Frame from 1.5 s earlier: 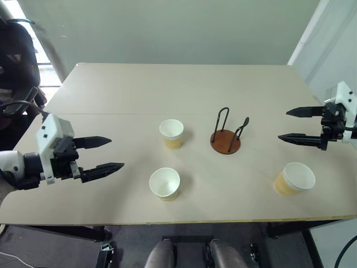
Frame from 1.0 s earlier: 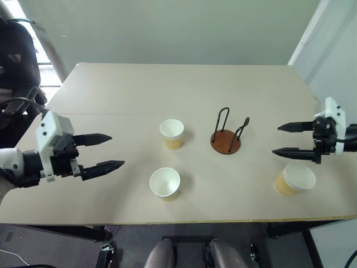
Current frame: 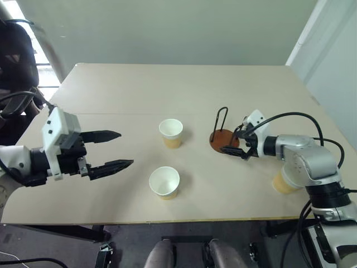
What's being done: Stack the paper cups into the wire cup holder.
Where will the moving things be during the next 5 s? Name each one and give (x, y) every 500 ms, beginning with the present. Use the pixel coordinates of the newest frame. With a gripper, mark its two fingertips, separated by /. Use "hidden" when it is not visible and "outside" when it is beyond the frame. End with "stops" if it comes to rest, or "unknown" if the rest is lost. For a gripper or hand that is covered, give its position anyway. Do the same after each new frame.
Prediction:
wire cup holder with wooden base: (226, 133) (220, 155) (214, 176) (210, 188) (209, 184) stops
yellow and white paper cup: (293, 178) (293, 177) (292, 177) (292, 177) (293, 178) (295, 179) (297, 181) (295, 179) (296, 180) (293, 180) (266, 168)
left gripper: (122, 135)/(134, 161) (122, 136)/(134, 161) (122, 136)/(134, 162) (122, 137)/(134, 162) (121, 135)/(133, 161) (132, 131)/(140, 159) (151, 130)/(152, 163) (159, 137)/(157, 172) (156, 132)/(156, 169) (152, 131)/(154, 168) (147, 138)/(149, 173)
right gripper: (233, 133)/(220, 149) (227, 156)/(220, 167) (222, 178)/(220, 185) (219, 189)/(221, 197) (218, 178)/(224, 201) (246, 162)/(253, 194) (292, 154)/(296, 189) (297, 176)/(296, 206) (292, 177)/(291, 201) (291, 179)/(287, 190) (275, 168)/(267, 178)

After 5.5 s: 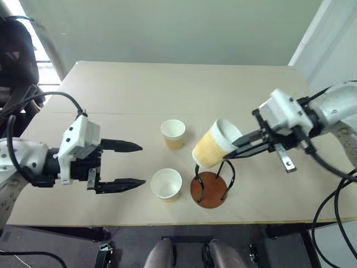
wire cup holder with wooden base: (211, 185) (211, 185) (211, 185) (213, 184) (211, 184) (211, 184) (212, 184) (214, 185) (217, 188) (219, 185) (219, 185)
yellow and white paper cup: (217, 143) (222, 157) (213, 166) (216, 179) (214, 179) (214, 179) (215, 180) (217, 180) (220, 183) (223, 180) (223, 180)
yellow and white paper cup: (166, 184) (166, 184) (166, 184) (168, 183) (166, 184) (164, 185) (163, 177) (180, 156) (221, 140) (230, 151) (228, 156)
yellow and white paper cup: (173, 134) (172, 134) (172, 134) (176, 133) (173, 134) (173, 134) (174, 134) (176, 134) (178, 136) (182, 134) (182, 134)
left gripper: (143, 149)/(146, 181) (141, 149)/(144, 183) (141, 149)/(145, 183) (145, 154)/(142, 190) (157, 179)/(141, 212) (162, 195)/(148, 215) (160, 188)/(158, 194) (175, 165)/(175, 172) (213, 147)/(213, 156) (221, 156)/(220, 165) (219, 162)/(217, 170)
right gripper: (232, 143)/(223, 157) (234, 159)/(228, 171) (223, 166)/(227, 176) (241, 129)/(248, 161) (297, 119)/(300, 151) (321, 119)/(324, 154) (323, 119)/(326, 158) (330, 117)/(329, 156) (341, 123)/(331, 163) (345, 138)/(332, 179) (346, 135)/(332, 176)

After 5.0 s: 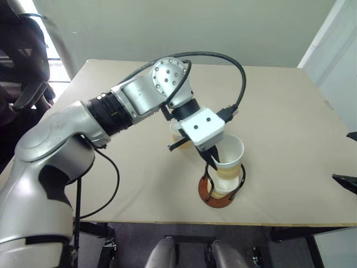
yellow and white paper cup: (228, 156) (224, 169) (223, 177) (230, 179) (230, 179) (230, 179) (229, 178) (229, 178) (229, 178) (229, 178) (226, 177)
yellow and white paper cup: (182, 134) (181, 134) (181, 135) (186, 134) (185, 128) (187, 113) (240, 138) (237, 154) (227, 162) (231, 169) (227, 174)
left gripper: (219, 162)/(217, 170) (226, 135)/(214, 154) (206, 115)/(193, 139) (183, 126)/(177, 147) (183, 128)/(181, 144) (184, 116)/(187, 126) (227, 132)/(231, 156) (228, 149)/(228, 169) (220, 156)/(218, 174) (228, 172)/(212, 183) (232, 116)/(216, 145)
right gripper: (346, 135)/(332, 176) (340, 134)/(326, 174) (335, 132)/(321, 170) (328, 129)/(316, 167) (328, 131)/(315, 169) (328, 133)/(316, 171) (328, 132)/(316, 170) (329, 134)/(315, 171) (330, 133)/(315, 170) (327, 136)/(312, 171) (311, 133)/(301, 168)

